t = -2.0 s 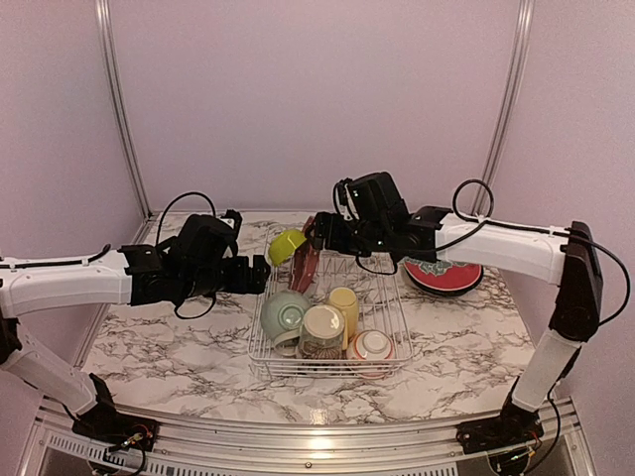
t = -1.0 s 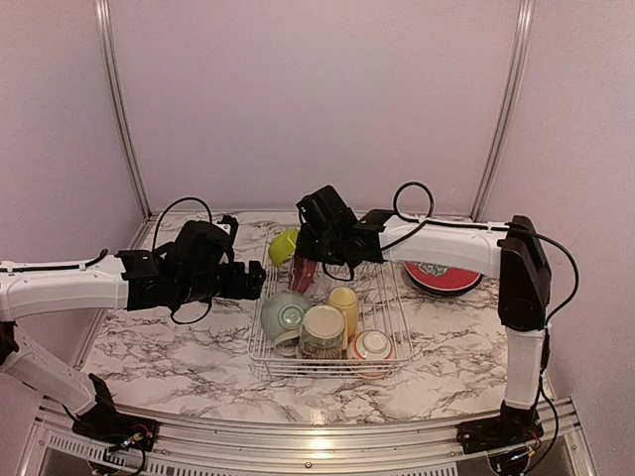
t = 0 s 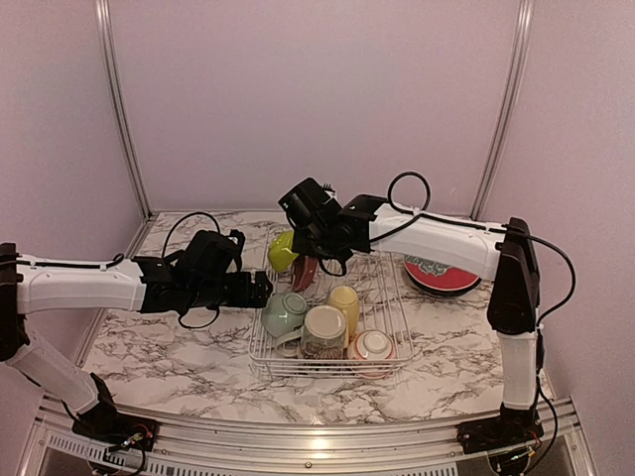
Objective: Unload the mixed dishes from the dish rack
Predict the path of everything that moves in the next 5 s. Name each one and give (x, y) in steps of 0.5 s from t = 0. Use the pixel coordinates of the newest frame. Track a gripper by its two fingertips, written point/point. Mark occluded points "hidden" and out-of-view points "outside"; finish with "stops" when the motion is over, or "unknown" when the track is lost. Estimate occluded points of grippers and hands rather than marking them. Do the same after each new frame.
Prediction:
pink polka-dot plate: (307, 255) (308, 252) (312, 250) (319, 246) (335, 238) (368, 235) (413, 223) (459, 246) (452, 257) (449, 260) (444, 262)
robot's left gripper: (233, 287)/(271, 288) (236, 286)/(273, 287) (237, 274)/(276, 275) stops
robot's right gripper: (311, 239)/(321, 241) (317, 236)/(326, 238) (322, 234)/(330, 235) (332, 225)/(340, 226) (354, 217)/(362, 219) (384, 233)/(390, 236) (441, 218)/(446, 222) (485, 244)/(489, 249) (474, 255)/(477, 259) (471, 252)/(482, 264) (473, 250)/(496, 267)

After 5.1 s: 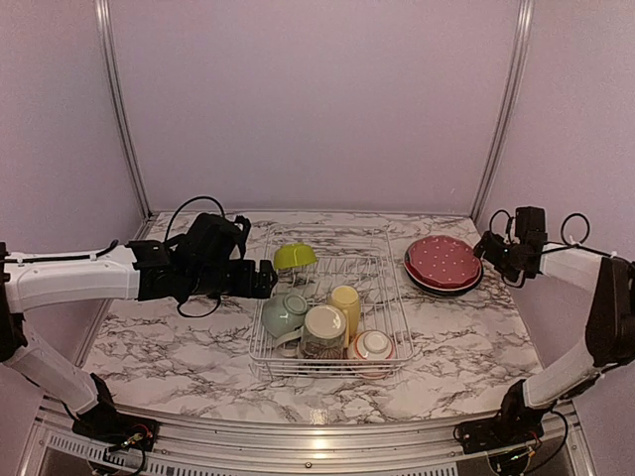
cream mug with coral pattern: (321, 334) (321, 334) (321, 334) (321, 334) (321, 334) (328, 311) (335, 282) (341, 255) (330, 247) (323, 248) (271, 242)
robot's left gripper: (237, 276)/(277, 279) (251, 276)/(293, 284) (248, 269)/(292, 277) (218, 252)/(260, 251) (224, 258)/(266, 257) (225, 257)/(267, 255) (219, 249)/(261, 245) (274, 262)/(297, 258) (302, 258)/(312, 250) (300, 246)/(299, 244) (267, 242)/(268, 240)
robot's right gripper: (474, 248)/(497, 265) (436, 242)/(466, 251) (336, 285)/(369, 277) (298, 334)/(334, 313) (304, 335)/(334, 317) (305, 327)/(336, 310) (325, 264)/(354, 262) (357, 227)/(372, 241) (349, 225)/(357, 241) (348, 219)/(350, 236) (347, 215)/(359, 233)

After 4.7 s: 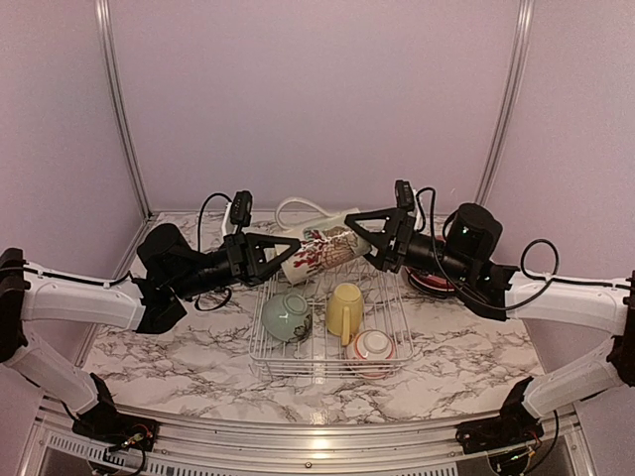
cream mug with coral pattern: (321, 245) (237, 240) (202, 258) (181, 273) (185, 277) stops
yellow mug: (344, 311) (344, 311) (344, 311) (344, 311) (344, 311) (344, 311) (344, 311) (344, 312) (342, 313) (338, 300) (341, 284)
robot's left gripper: (299, 245)/(298, 243) (226, 233)/(229, 232) (184, 251)/(189, 250) (190, 280)/(194, 280) (194, 285)/(198, 285) (183, 270)/(205, 273) (171, 243)/(211, 242) (182, 230)/(217, 224) (195, 233)/(228, 226) (204, 236)/(237, 230) (254, 263)/(282, 256)
robot's right gripper: (348, 218)/(349, 236) (350, 216)/(367, 231) (312, 226)/(347, 230) (321, 247)/(363, 246) (318, 281)/(360, 269) (319, 291)/(360, 278) (322, 299)/(362, 286) (325, 306)/(359, 294) (326, 305)/(356, 296) (330, 285)/(360, 278) (350, 268)/(370, 272)

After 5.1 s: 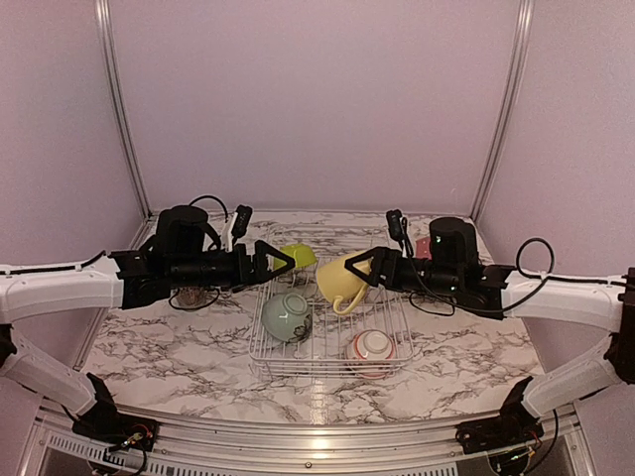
yellow mug: (342, 280) (338, 273) (336, 265) (319, 266) (279, 290) (229, 291) (200, 318) (193, 326) (180, 329) (182, 325) (183, 324)
robot's left gripper: (270, 273)/(294, 263) (308, 283)/(321, 268) (323, 271)/(325, 267) (317, 255)/(318, 254) (286, 283)/(288, 282) (233, 280)/(236, 279) (208, 321)/(211, 322) (203, 324)/(206, 325) (182, 327)/(190, 329) (179, 322)/(193, 325) (173, 310)/(202, 314)
robot's right gripper: (347, 263)/(364, 269) (343, 255)/(354, 263) (340, 255)/(351, 263) (330, 246)/(348, 254) (339, 243)/(365, 249) (320, 293)/(357, 283) (294, 308)/(329, 296) (283, 300)/(318, 292) (287, 301)/(322, 293) (299, 302)/(335, 293) (311, 300)/(346, 292)

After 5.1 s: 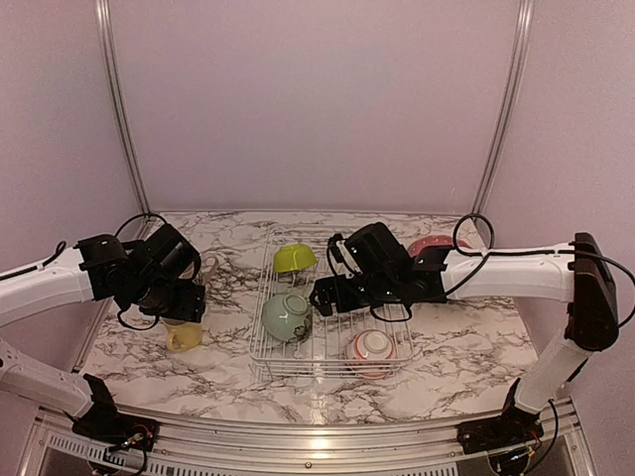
red and white patterned bowl: (372, 353) (372, 353) (372, 353) (372, 353) (369, 351) (356, 321) (342, 294) (332, 284) (330, 282) (313, 285) (239, 251)
robot's left gripper: (171, 305)/(204, 309) (176, 259)/(212, 258) (212, 244)/(244, 242) (217, 242)/(247, 240) (217, 243)/(248, 241) (232, 256)/(264, 253) (292, 283)/(315, 274) (321, 281)/(331, 270) (328, 277)/(330, 273) (321, 288)/(322, 287) (251, 241)/(254, 241)
robot's right gripper: (312, 299)/(348, 291) (346, 323)/(380, 306) (358, 342)/(385, 325) (363, 346)/(382, 334) (362, 342)/(379, 332) (354, 310)/(371, 306) (352, 276)/(363, 279) (346, 268)/(353, 272) (345, 266)/(352, 270) (344, 264)/(355, 270) (349, 265)/(366, 271)

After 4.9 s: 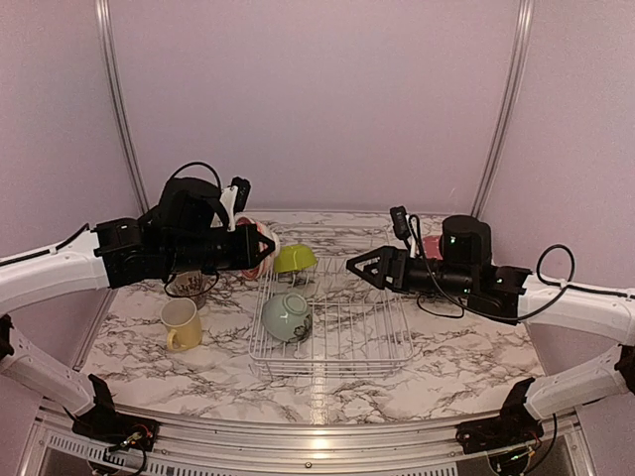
red and white patterned bowl: (256, 248) (120, 271) (116, 304) (129, 324) (132, 328) (131, 330) (130, 330) (130, 330) (126, 320) (130, 315) (132, 313)
robot's left gripper: (270, 246)/(272, 246) (137, 257)/(140, 256) (135, 302)/(138, 301) (144, 315)/(149, 312) (138, 317)/(155, 308) (126, 309)/(158, 287) (123, 305)/(156, 281) (135, 314)/(150, 299) (139, 305)/(141, 303) (138, 312)/(152, 305) (130, 295)/(158, 276)
robot's right gripper: (348, 264)/(365, 269) (350, 268)/(368, 273) (348, 271)/(366, 275) (324, 293)/(347, 294) (317, 299)/(341, 300) (301, 299)/(327, 300) (285, 302)/(314, 301) (290, 300)/(318, 299) (294, 302)/(321, 301) (294, 304)/(321, 302) (284, 301)/(312, 300)

